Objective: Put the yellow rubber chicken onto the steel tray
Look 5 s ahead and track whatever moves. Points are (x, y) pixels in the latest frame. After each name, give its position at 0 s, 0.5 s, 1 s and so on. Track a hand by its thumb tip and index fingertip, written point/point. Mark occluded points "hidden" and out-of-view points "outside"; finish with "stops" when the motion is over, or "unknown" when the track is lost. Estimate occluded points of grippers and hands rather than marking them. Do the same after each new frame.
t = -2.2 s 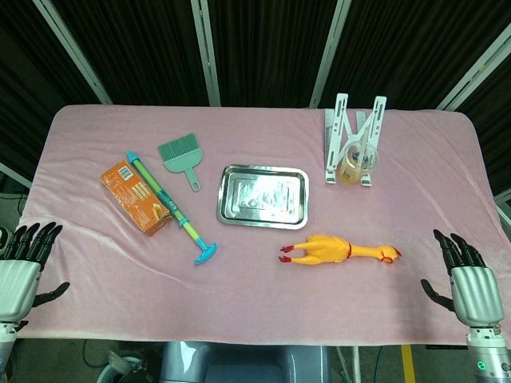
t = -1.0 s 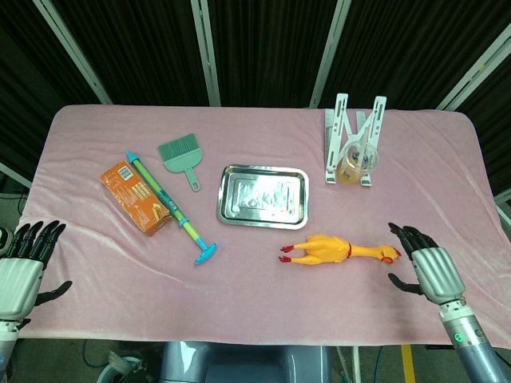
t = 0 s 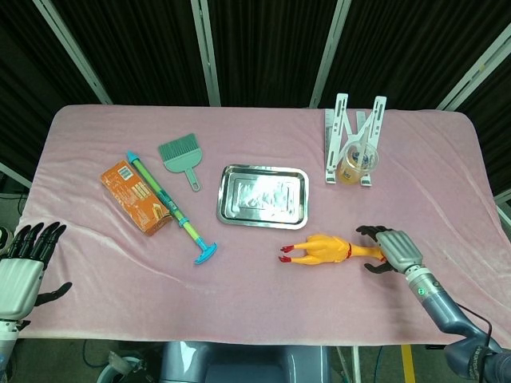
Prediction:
yellow rubber chicken: (337, 251) (337, 251) (333, 251) (324, 253) (314, 257) (293, 262) (275, 274) (275, 271) (275, 266) stops
left robot hand: (71, 284)/(65, 226) (71, 285)/(65, 227) (74, 285)/(69, 228) (107, 275)/(110, 221) (150, 263)/(164, 214) (213, 268)/(240, 222) (255, 283)/(283, 239) (267, 271)/(286, 248) (269, 263)/(279, 250) (267, 261)/(282, 219) (265, 275)/(278, 211)
right robot hand: (365, 265)/(356, 230) (363, 264)/(361, 247) (358, 263)/(361, 251) (350, 267)/(354, 255) (340, 272)/(345, 260) (322, 279)/(326, 266) (305, 288)/(308, 274) (303, 286)/(306, 272) (301, 281)/(305, 268) (301, 278)/(305, 266) (306, 280)/(310, 267)

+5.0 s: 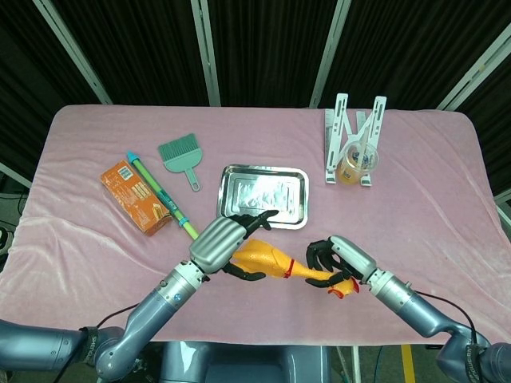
yellow rubber chicken: (276, 263) (278, 260) (278, 260) (279, 260) (280, 258) (286, 249) (283, 230) (270, 211) (265, 200) (272, 194) (274, 200)
left robot hand: (265, 275)/(278, 211) (263, 273)/(277, 218) (265, 263)/(274, 229) (267, 261)/(271, 240) (263, 259)/(272, 220) (247, 264)/(257, 204) (210, 270)/(214, 202) (176, 270)/(174, 202) (168, 268)/(163, 202) (168, 267)/(163, 202) (164, 266)/(159, 201)
right robot hand: (306, 280)/(310, 267) (307, 278)/(311, 265) (306, 279)/(310, 266) (306, 279)/(311, 266) (307, 278)/(312, 265) (312, 268)/(317, 255) (306, 247)/(312, 235) (290, 226)/(297, 215) (282, 213)/(289, 203) (289, 207)/(295, 197) (296, 210)/(296, 177)

